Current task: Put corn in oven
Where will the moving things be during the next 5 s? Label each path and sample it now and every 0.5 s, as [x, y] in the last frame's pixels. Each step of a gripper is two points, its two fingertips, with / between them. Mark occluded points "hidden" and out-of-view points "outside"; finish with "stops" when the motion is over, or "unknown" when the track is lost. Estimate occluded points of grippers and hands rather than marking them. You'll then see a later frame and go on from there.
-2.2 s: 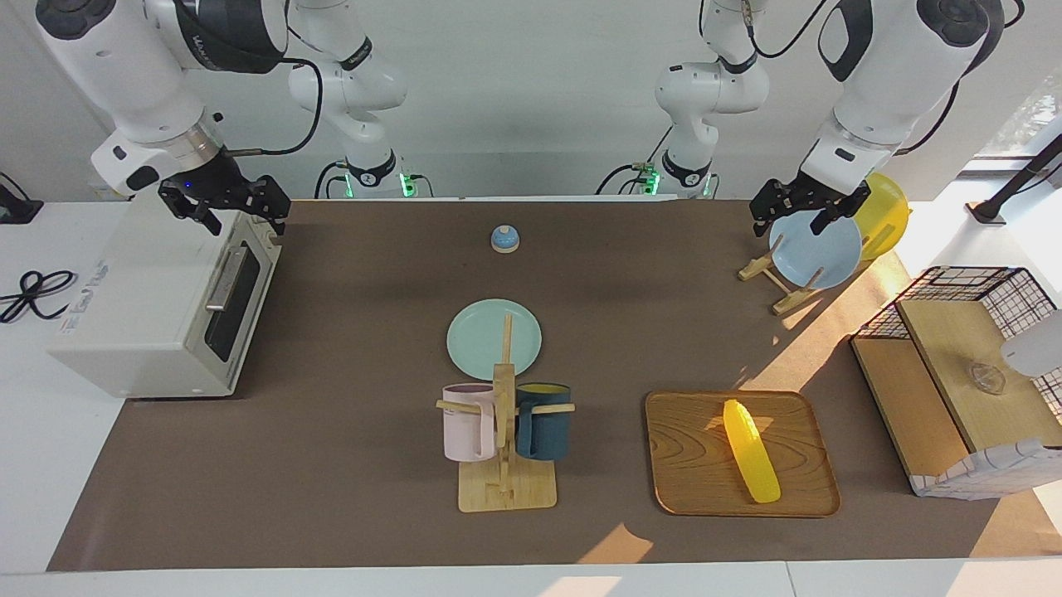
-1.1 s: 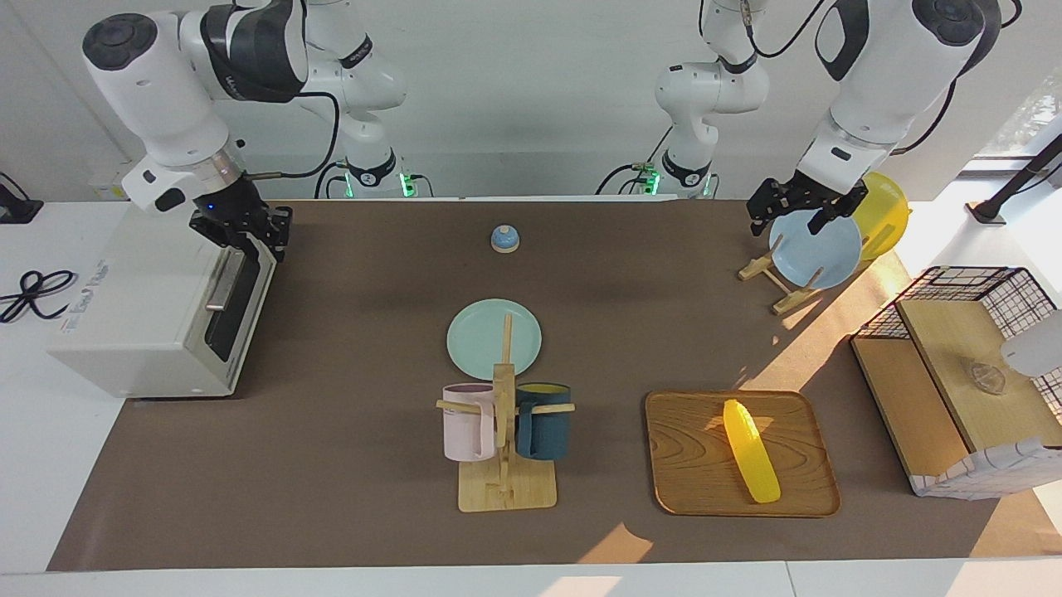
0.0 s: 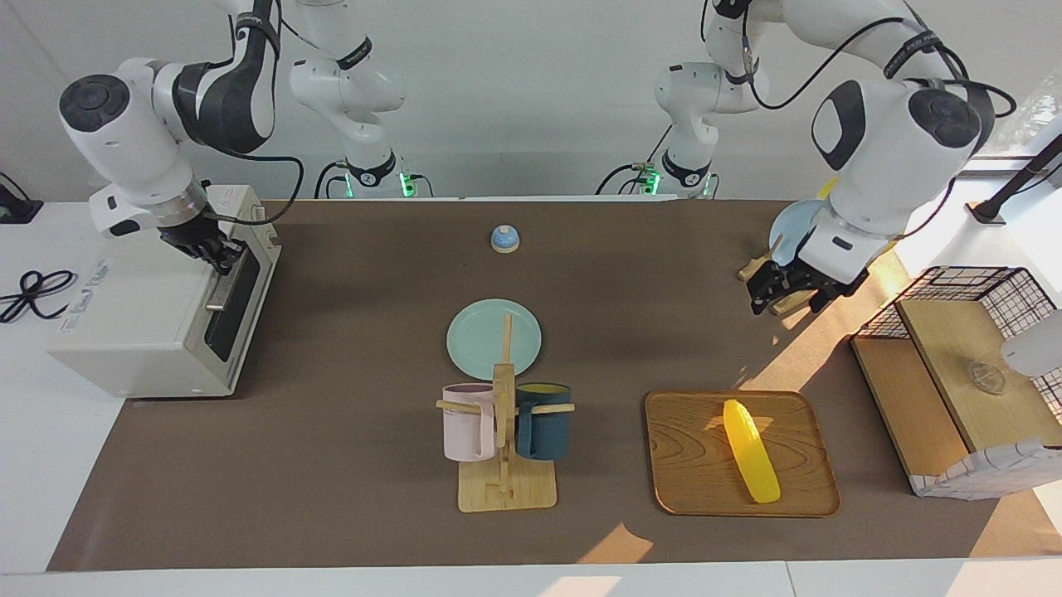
yellow corn cob: [752, 451] [752, 451] [753, 451] [758, 448] [753, 441] [709, 379] [634, 324] [586, 303] [522, 290] [500, 307] [491, 324]
oven door with glass window: [237, 302] [239, 301] [245, 300] [274, 309] [287, 324] stops
robot's left gripper: [760, 311]/[813, 309] [743, 427]/[793, 425] [744, 461]/[794, 462] [741, 461]/[790, 461] [740, 455]/[768, 456] [688, 389]/[719, 390] [622, 332]/[651, 333] [574, 317]/[601, 319] [502, 298]/[527, 301] [474, 323]/[500, 327] [472, 332]/[499, 335]
robot's right gripper: [224, 271]/[225, 271] [227, 272]/[227, 272] [246, 275]/[247, 275] [312, 300]/[312, 300] [335, 317]/[336, 317] [341, 319]/[342, 319] [344, 318]/[345, 318] [322, 307]/[342, 310] [297, 292]/[344, 296] stops

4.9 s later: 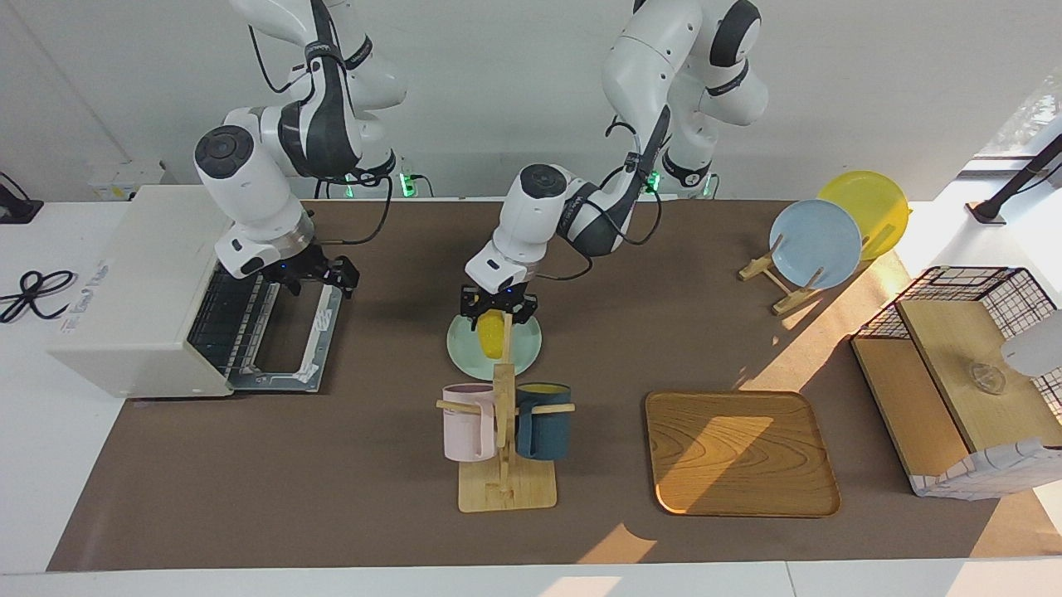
yellow corn cob: [491, 322] [490, 339] [489, 340] [489, 340] [489, 340] [489, 340] [490, 339] [474, 329] [417, 314] [318, 300] [256, 295]
light green plate: [494, 338] [494, 338] [494, 338] [494, 338] [494, 338] [494, 338] [495, 337] [480, 329] [422, 314] [324, 302] [263, 300]
robot's left gripper: [472, 332]/[499, 335] [466, 329]/[510, 334] [500, 328]/[546, 332] [594, 324]/[642, 330] [692, 321]/[742, 327] [756, 288]/[808, 289] [755, 249]/[808, 250] [754, 240]/[808, 241] [759, 224]/[815, 227] stops
robot's right gripper: [299, 293]/[347, 296] [299, 293]/[347, 296] [312, 290]/[363, 291] [381, 298]/[431, 299] [493, 318]/[541, 319] [527, 339]/[563, 337] [527, 336]/[550, 335] [529, 327]/[531, 327] [474, 314]/[475, 314] [356, 299]/[358, 299] [292, 298]/[293, 298]

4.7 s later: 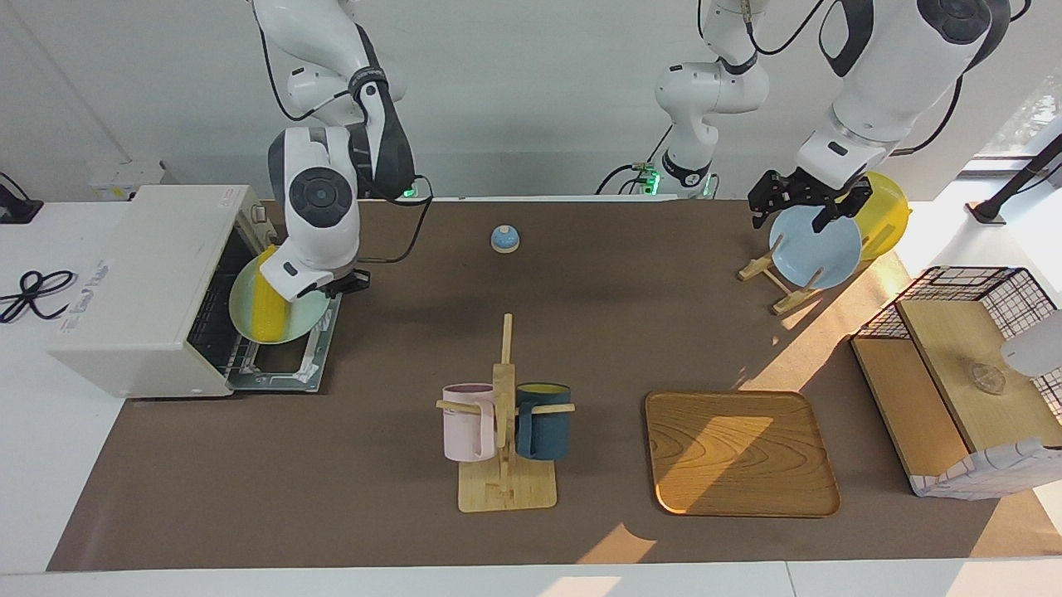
yellow corn cob: [270, 294] [245, 296] [225, 299] [238, 302] [237, 303] [239, 302] [238, 301] [225, 300] [209, 300] hidden hidden
light green plate: [279, 298] [251, 301] [227, 303] [234, 303] [234, 303] [234, 303] [233, 303] [221, 302] [204, 302] hidden hidden
oven door with glass window: [290, 327] [290, 327] [290, 327] [290, 327] [290, 327] [290, 327] [290, 326] [272, 316] [243, 302] stops
robot's right gripper: [329, 295]/[331, 295] [268, 300]/[270, 300] [262, 302]/[280, 302] [286, 304]/[308, 305] [352, 320]/[352, 320] [348, 318]/[349, 318] [340, 320]/[340, 320] [317, 305]/[318, 305] [233, 272]/[233, 272] [222, 233]/[243, 232] [218, 218]/[275, 212]

